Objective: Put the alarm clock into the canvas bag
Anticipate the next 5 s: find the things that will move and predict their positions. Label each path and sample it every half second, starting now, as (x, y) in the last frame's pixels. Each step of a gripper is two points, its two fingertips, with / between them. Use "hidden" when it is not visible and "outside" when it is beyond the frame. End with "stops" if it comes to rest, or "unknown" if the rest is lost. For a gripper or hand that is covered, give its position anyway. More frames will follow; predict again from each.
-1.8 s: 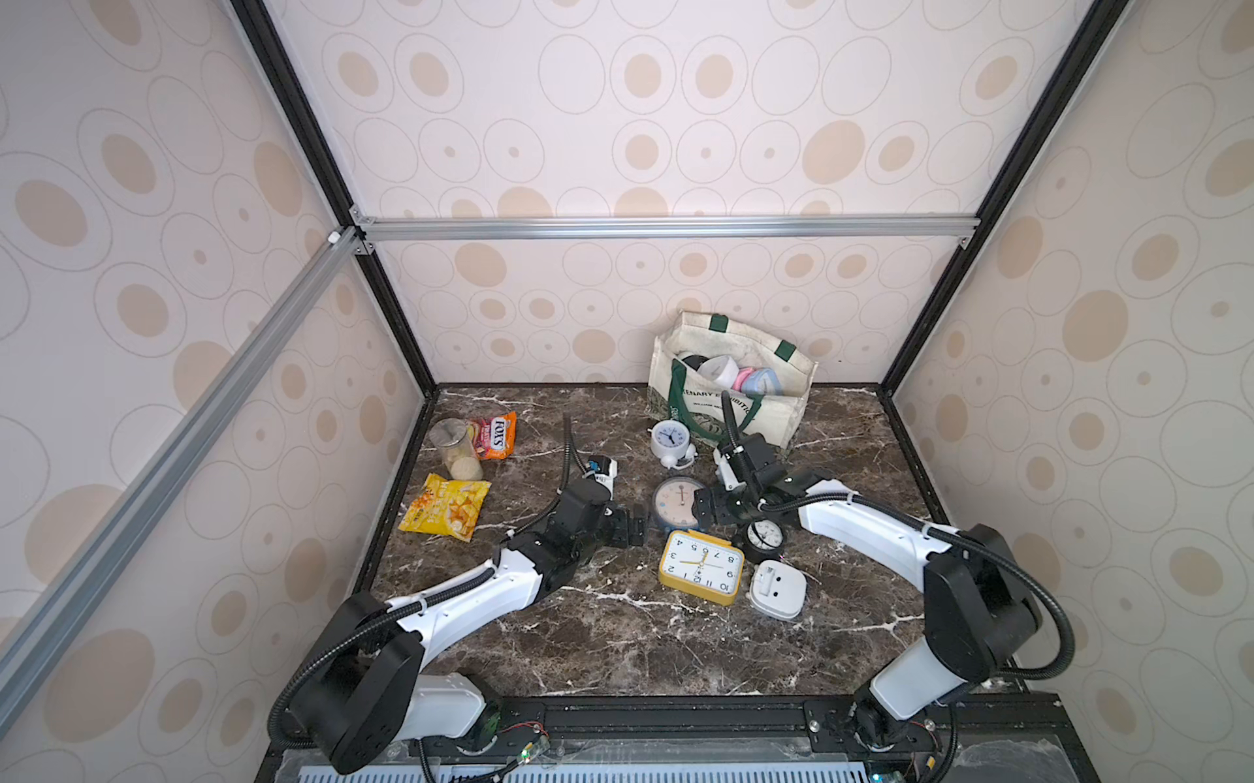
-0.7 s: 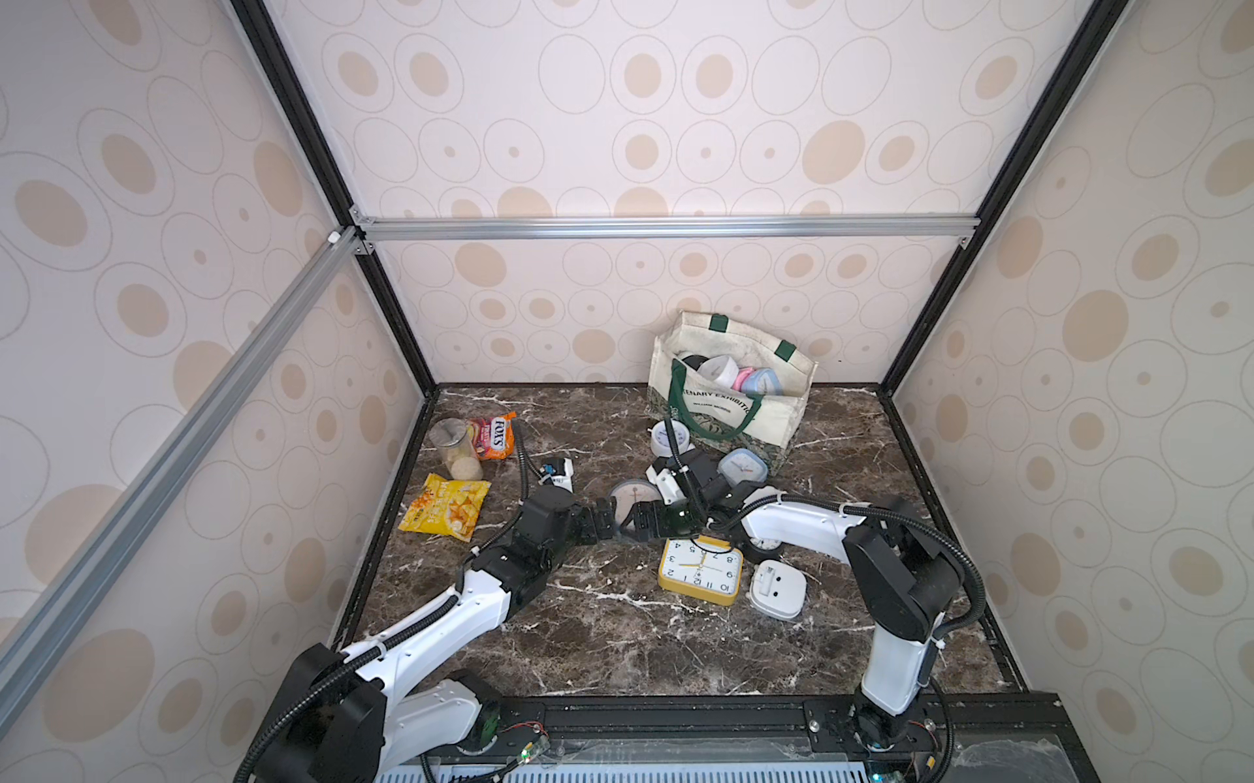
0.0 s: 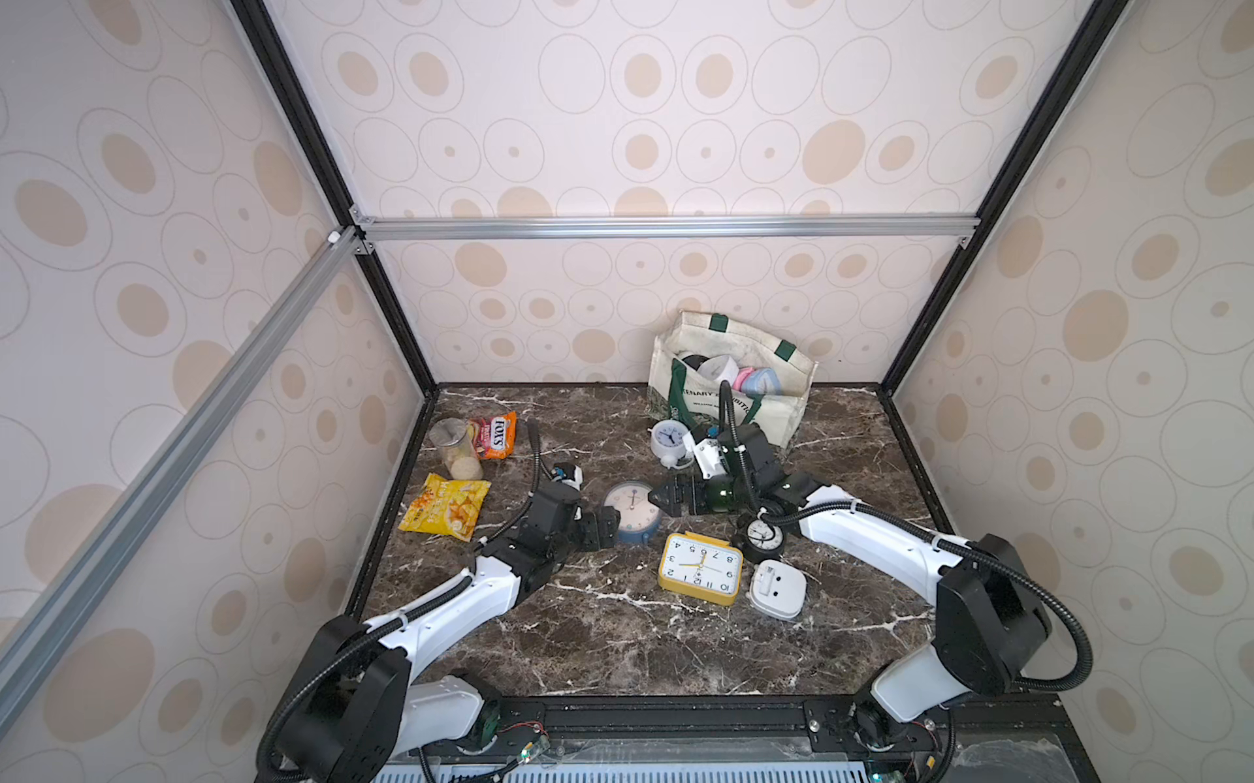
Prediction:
round blue-rimmed clock: (631, 511) (635, 507) (635, 507) (635, 507) (634, 502) (629, 488) (658, 492) (672, 494) (674, 495) (694, 462) (729, 377)
robot's left gripper: (572, 518)/(618, 516) (600, 537)/(646, 540) (605, 529)/(651, 535) (606, 532)/(651, 539) (611, 531)/(648, 537) (604, 516)/(642, 523) (642, 508)/(676, 528) (652, 514)/(684, 536) (651, 515)/(684, 537) (650, 504)/(691, 531) (617, 487)/(661, 512)
robot's right gripper: (649, 498)/(684, 497) (656, 514)/(691, 514) (655, 511)/(688, 512) (656, 512)/(689, 514) (661, 512)/(693, 516) (676, 494)/(707, 498) (677, 488)/(703, 493) (679, 491)/(696, 494) (682, 495)/(693, 497) (690, 482)/(703, 484) (743, 357)/(761, 363)

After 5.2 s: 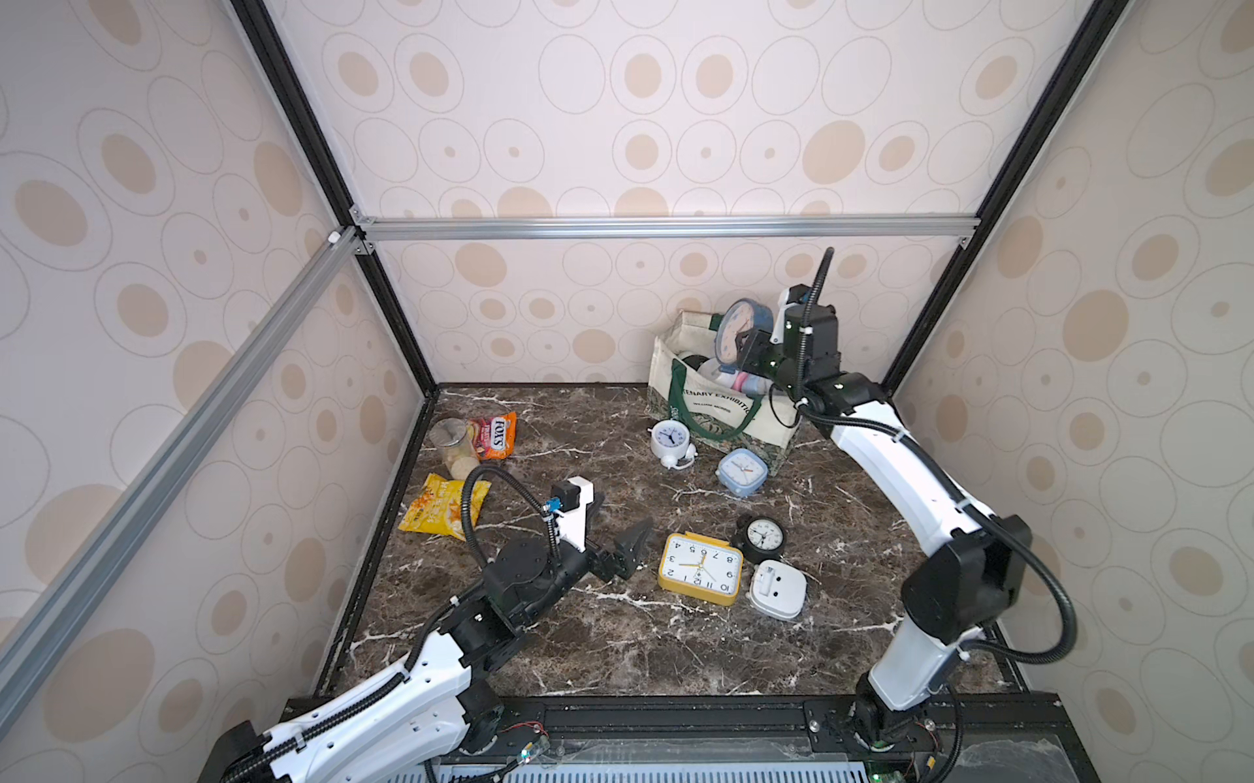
round blue-rimmed clock: (743, 335) (739, 346) (752, 352) (760, 364) (765, 372) (770, 380) stops
robot's left gripper: (606, 496)/(651, 520) (597, 507)/(641, 528) (600, 511)/(644, 530) (605, 511)/(650, 529) (611, 511)/(656, 527) (617, 505)/(662, 519) (630, 470)/(675, 474) (613, 478)/(656, 476) (599, 491)/(642, 489) (607, 500)/(644, 506) (603, 498)/(641, 502)
robot's right gripper: (738, 337)/(757, 344) (730, 345)/(749, 350) (745, 350)/(764, 355) (738, 355)/(762, 360) (737, 337)/(773, 344) (742, 367)/(771, 376) (737, 378)/(767, 383) (709, 453)/(720, 453) (698, 456)/(699, 456) (693, 443)/(695, 443) (678, 443)/(679, 443)

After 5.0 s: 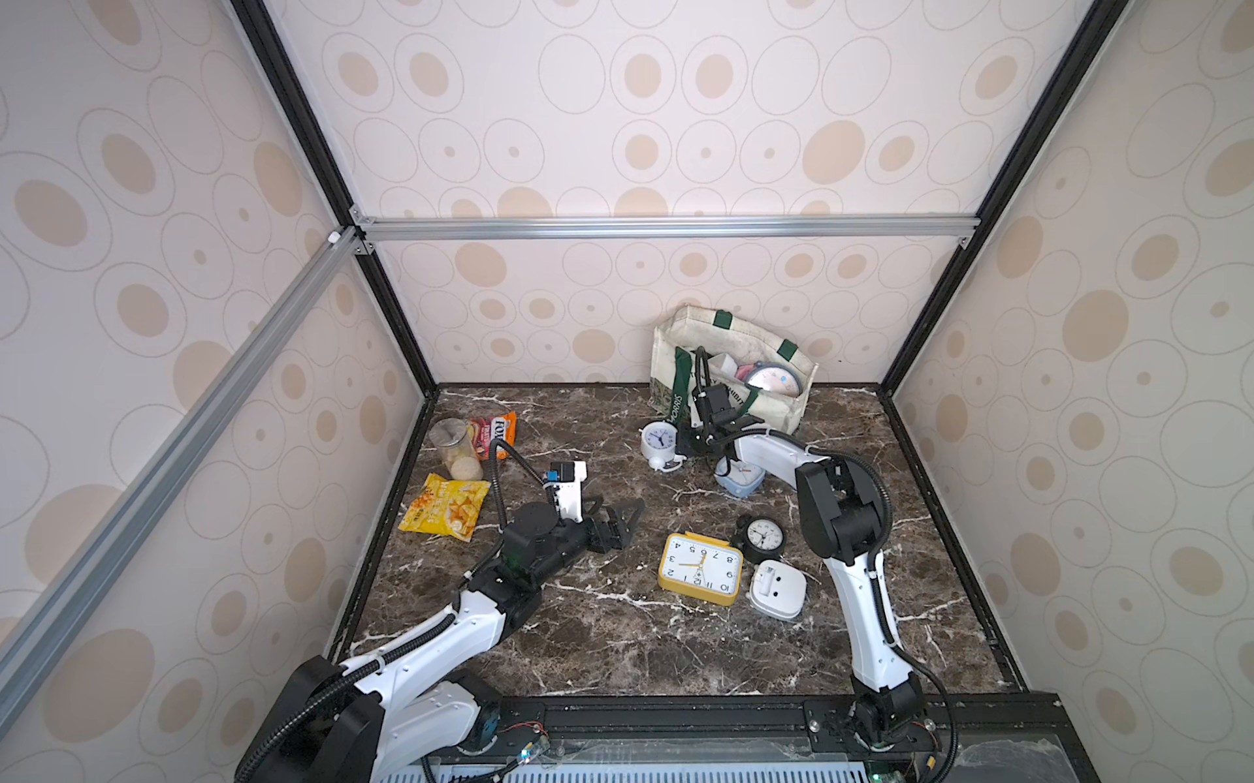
white twin-bell alarm clock: (660, 444) (637, 446) (638, 445) (637, 446) (637, 446) (638, 446) (639, 446) (629, 425) (637, 454) stops
robot's left gripper: (603, 498)/(641, 502) (582, 489)/(626, 486) (596, 457)/(640, 462) (618, 424)/(658, 433) (617, 440)/(656, 450) (620, 432)/(658, 440) (623, 433)/(657, 438) (609, 412)/(646, 400) (614, 450)/(642, 423) stops
robot's right gripper: (678, 443)/(679, 443) (645, 464)/(647, 464) (664, 451)/(675, 451) (673, 478)/(684, 478) (672, 478)/(682, 479) (672, 482)/(682, 483) (672, 486)/(693, 488) (673, 484)/(700, 480) (652, 484)/(671, 475) (642, 476)/(654, 471) (643, 476)/(647, 475)

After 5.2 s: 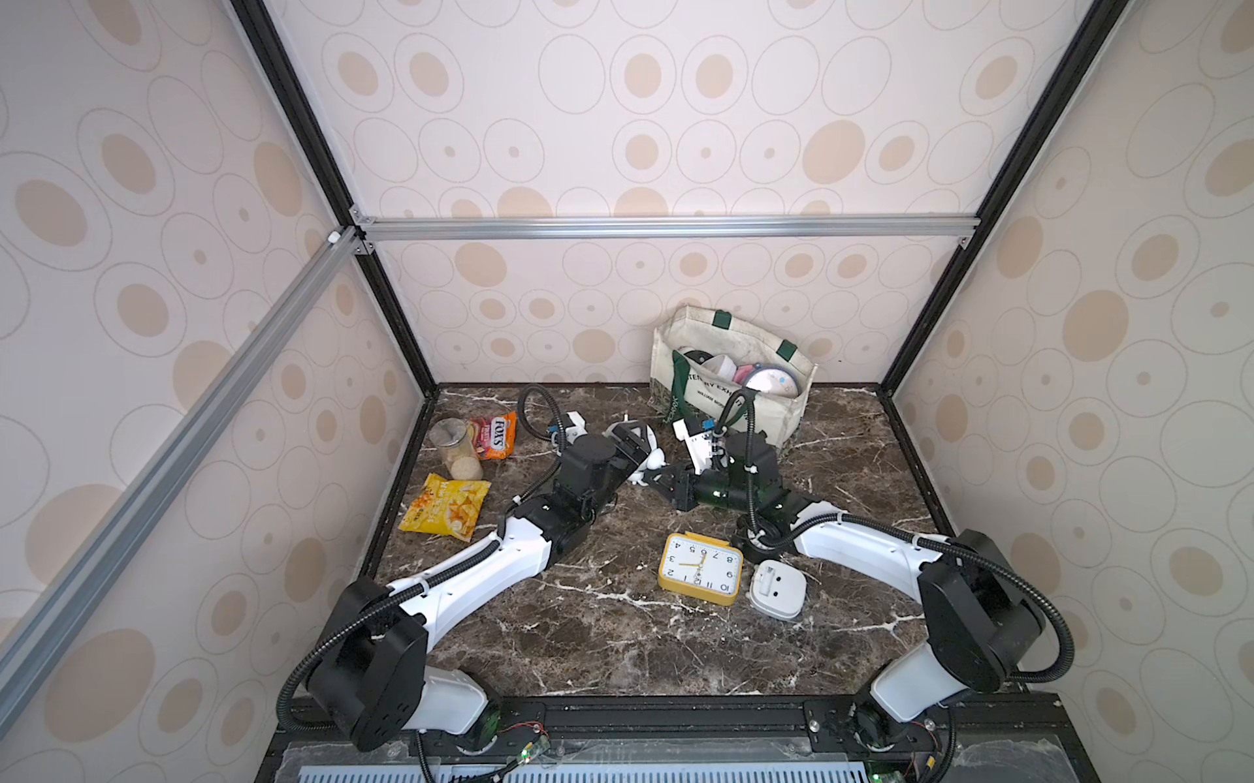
white twin-bell alarm clock: (641, 454) (662, 419) (680, 394) (695, 376) (711, 358) stops
yellow rectangular alarm clock: (699, 566) (699, 566) (699, 566) (699, 566) (699, 566) (699, 566) (699, 566) (690, 563) (665, 556) (641, 549) (616, 541)
robot's left gripper: (617, 454)/(642, 426) (609, 450)/(640, 421) (535, 442)/(575, 421) (543, 463)/(588, 451) (541, 468)/(587, 458) (569, 475)/(613, 471) (596, 536)/(639, 537) (585, 530)/(630, 528) (574, 507)/(619, 496) (580, 489)/(627, 486) (583, 500)/(628, 502)
robot's right gripper: (644, 477)/(647, 476) (655, 469)/(658, 468) (719, 355)/(723, 355) (705, 356)/(709, 357) (702, 356)/(724, 362) (735, 396)/(771, 402) (734, 534)/(771, 540) (713, 576)/(748, 583) (656, 572)/(689, 569) (615, 553)/(643, 542) (644, 562)/(671, 550)

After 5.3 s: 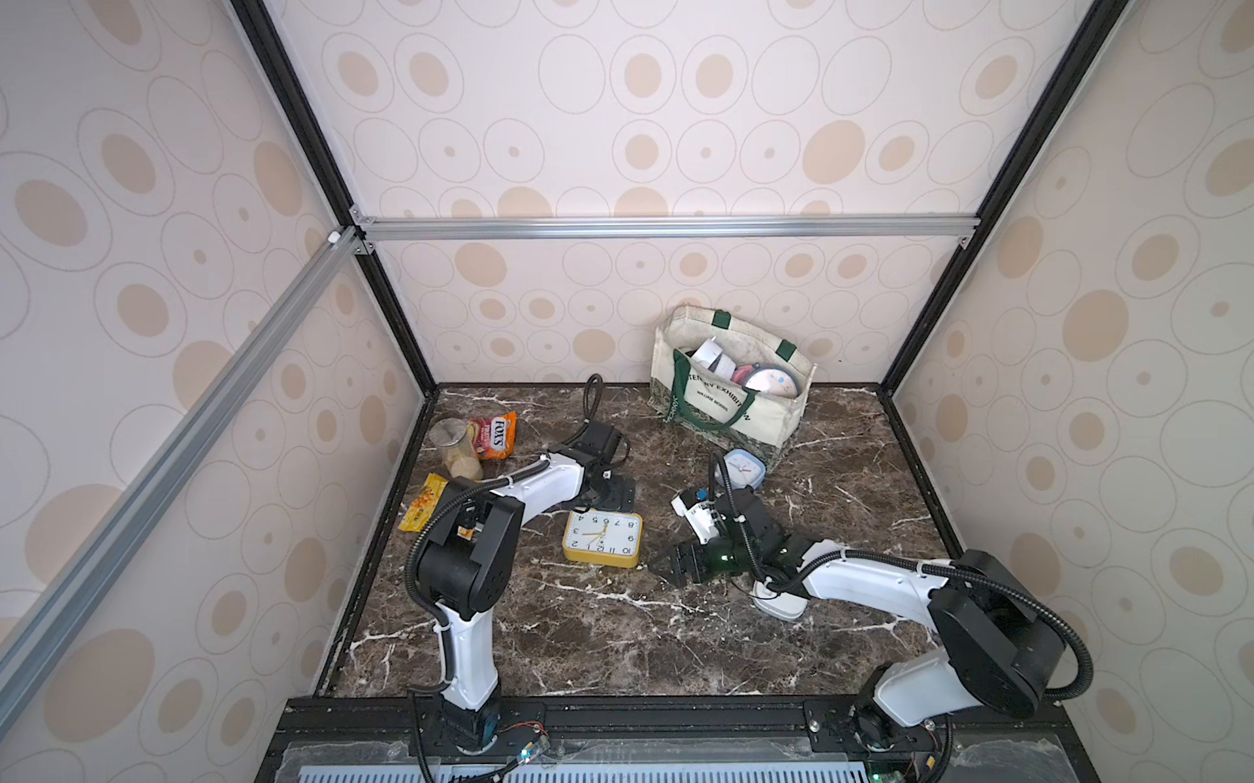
yellow rectangular alarm clock: (602, 536) (602, 536) (602, 536) (604, 535) (611, 532) (621, 529) (626, 524) (627, 519) (631, 512) (643, 501) (713, 346)
robot's left gripper: (583, 499)/(627, 502) (589, 495)/(633, 500) (589, 501)/(633, 508) (593, 504)/(632, 509) (600, 498)/(639, 501) (609, 496)/(649, 496) (612, 489)/(652, 489) (614, 487)/(654, 486) (613, 482)/(656, 482) (586, 421)/(630, 407) (569, 450)/(607, 444)
robot's right gripper: (649, 566)/(676, 555) (644, 571)/(670, 564) (643, 571)/(667, 565) (645, 570)/(669, 566) (649, 573)/(673, 569) (647, 554)/(673, 551) (635, 534)/(657, 534) (638, 533)/(653, 534) (641, 530)/(651, 532) (657, 516)/(666, 517) (721, 368)/(732, 374)

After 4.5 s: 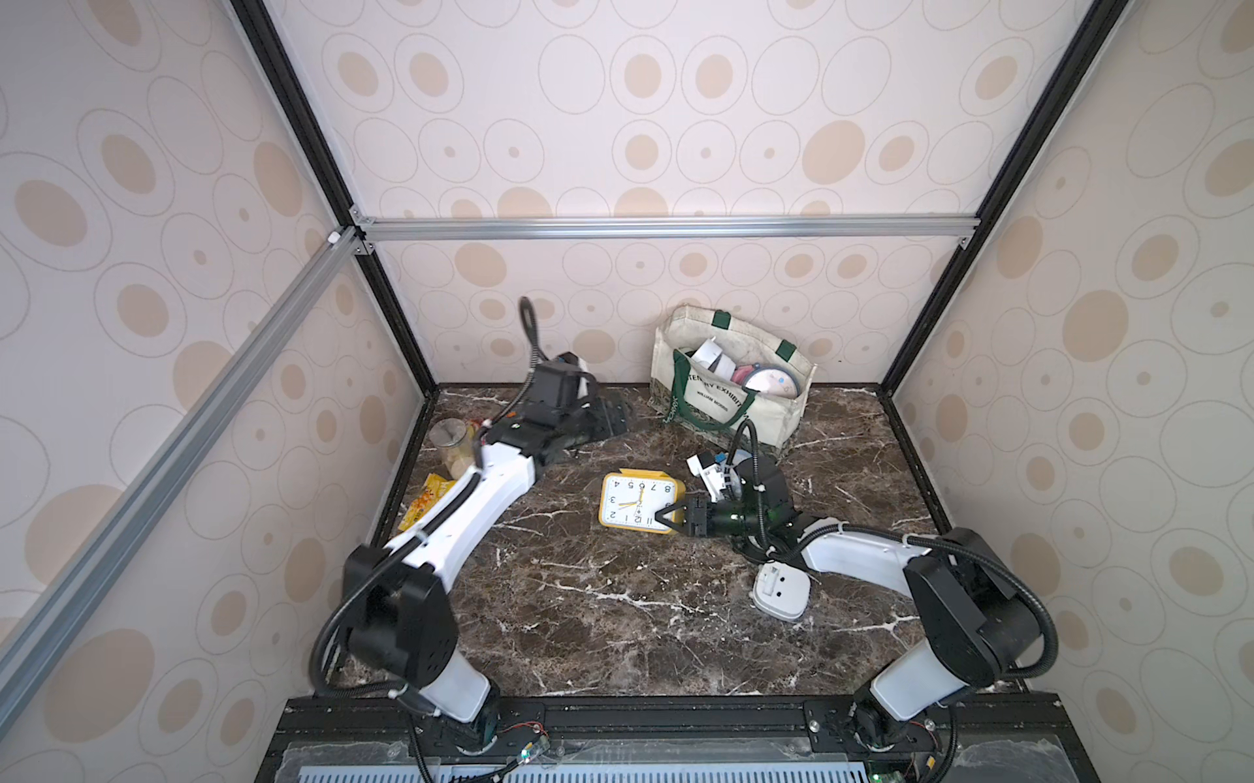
yellow rectangular alarm clock: (643, 501) (713, 346) (721, 345) (714, 347) (707, 350) (705, 357) (702, 363) stops
white square alarm clock: (780, 591) (780, 591) (780, 591) (780, 591) (780, 591) (780, 591) (780, 591) (780, 591) (778, 590) (765, 588) (745, 587)
robot's left gripper: (586, 421)/(630, 407) (569, 450)/(607, 444) (564, 480)/(601, 477) (567, 492)/(602, 485) (569, 495)/(604, 488) (574, 499)/(609, 490) (596, 518)/(636, 516) (629, 530)/(670, 536) (653, 554)/(693, 570) (651, 543)/(692, 559) (651, 543)/(693, 559)
robot's right gripper: (657, 516)/(666, 517) (721, 368)/(732, 374) (721, 355)/(732, 365) (713, 354)/(721, 364) (705, 364)/(721, 373) (720, 370)/(745, 376) (743, 425)/(781, 427) (778, 531)/(820, 544) (773, 569)/(816, 590) (752, 565)/(788, 584) (734, 562)/(768, 578)

